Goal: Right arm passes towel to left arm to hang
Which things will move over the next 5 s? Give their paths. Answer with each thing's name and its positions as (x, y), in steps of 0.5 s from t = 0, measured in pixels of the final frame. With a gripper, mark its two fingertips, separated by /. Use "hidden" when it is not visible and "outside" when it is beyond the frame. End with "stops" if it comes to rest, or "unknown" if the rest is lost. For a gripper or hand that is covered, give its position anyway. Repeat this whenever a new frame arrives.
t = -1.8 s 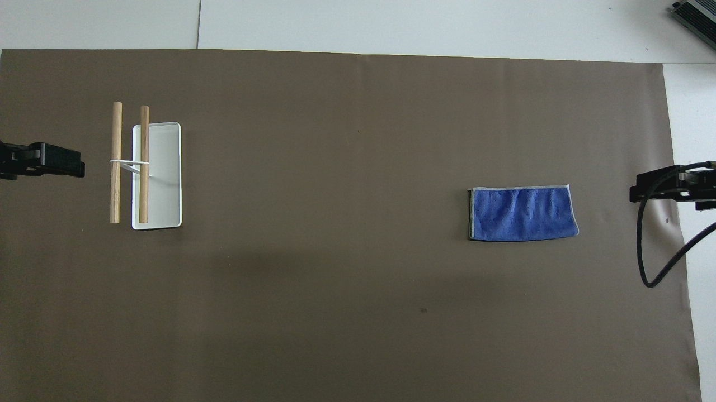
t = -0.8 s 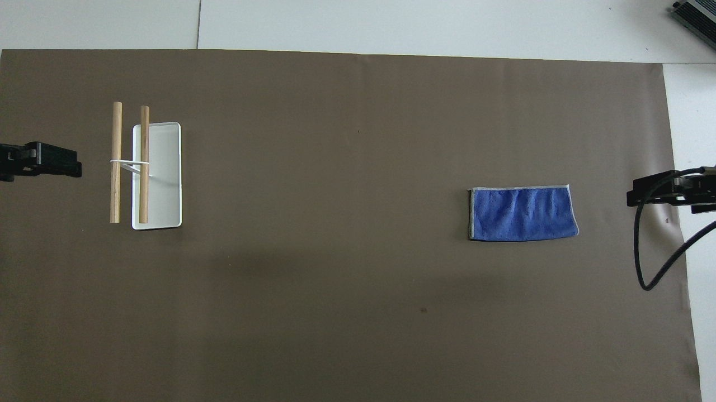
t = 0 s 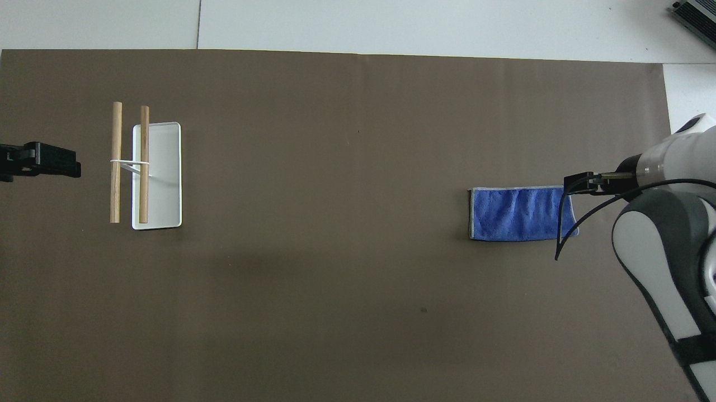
blue towel: (522, 213) (522, 213) (522, 213) (522, 213) (522, 211) (516, 202) (498, 186) (450, 167) (364, 159) (289, 157) (260, 163)
robot's left gripper: (71, 166)/(8, 169) (71, 166)/(8, 169) (71, 166)/(8, 169) (71, 166)/(8, 169) (71, 166)/(8, 169) (71, 166)/(8, 170) (71, 166)/(8, 170) (71, 166)/(8, 170) (74, 170)/(11, 174) (83, 170)/(21, 190) (112, 155)/(67, 194)
robot's right gripper: (615, 191)/(567, 189) (566, 200)/(525, 202) (553, 212)/(516, 215) (555, 212)/(518, 215) (542, 210)/(525, 212) (541, 198)/(535, 199) (509, 187)/(504, 187) (465, 165)/(462, 163) (377, 151)/(375, 146) (295, 160)/(294, 152) (275, 166)/(275, 158)

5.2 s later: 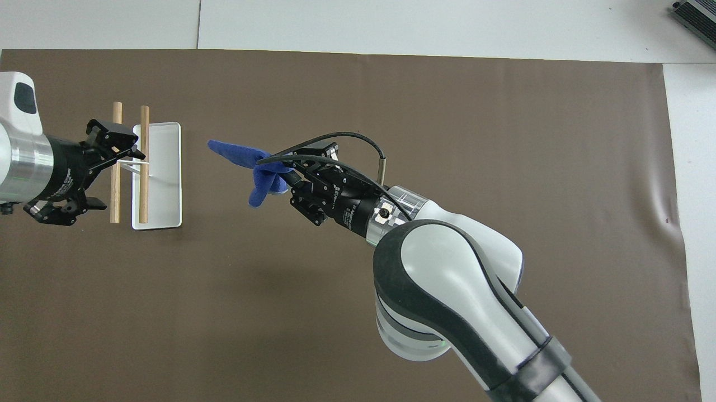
blue towel: (256, 166) (257, 165) (257, 165) (258, 165) (259, 167) (261, 167) (262, 170) (237, 182) (187, 167) (170, 169) (144, 169)
robot's left gripper: (131, 153)/(93, 197) (153, 123)/(137, 177) (203, 120)/(198, 175) (217, 116)/(213, 170) (221, 111)/(219, 159) (231, 123)/(229, 150) (236, 146)/(236, 147) (226, 156)/(226, 157) (177, 141)/(177, 142) (142, 135)/(142, 136) (105, 137)/(105, 138)
robot's right gripper: (274, 166)/(274, 158) (275, 164)/(275, 157) (276, 164)/(276, 157) (275, 165)/(275, 157) (274, 165)/(274, 158) (272, 167)/(271, 160) (272, 167)/(271, 160) (278, 172)/(273, 154) (358, 146)/(330, 122) (449, 127)/(411, 122) (542, 125)/(499, 128)

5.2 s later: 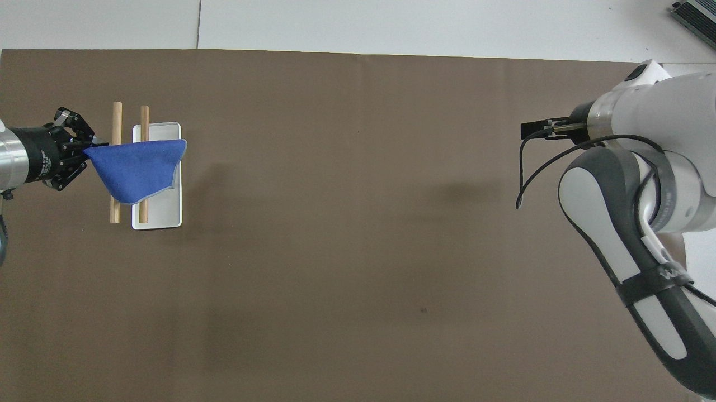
blue towel: (136, 170) (123, 175) (114, 176) (120, 176) (125, 175) (125, 173) (126, 173) (138, 177) stops
robot's left gripper: (101, 139)/(100, 140) (79, 154)/(78, 155) (58, 157)/(58, 158) (65, 148)/(65, 149) (74, 141)/(73, 142) (70, 137)/(69, 138) (72, 135)/(69, 138) (72, 122)/(49, 145) (62, 113)/(40, 137) (64, 121)/(32, 139) (78, 137)/(40, 150)
robot's right gripper: (568, 129)/(523, 132) (657, 152)/(603, 149) (688, 185)/(628, 179) stops

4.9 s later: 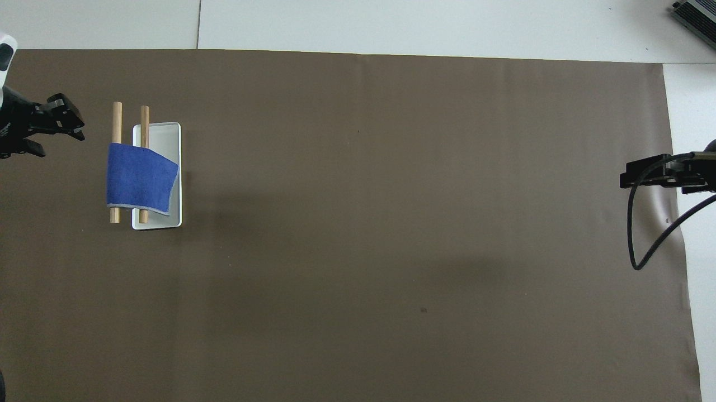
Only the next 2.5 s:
robot's left gripper: (76, 130)/(39, 146) (72, 152)/(28, 163) (69, 153)/(8, 167) (75, 155)/(6, 163) stops

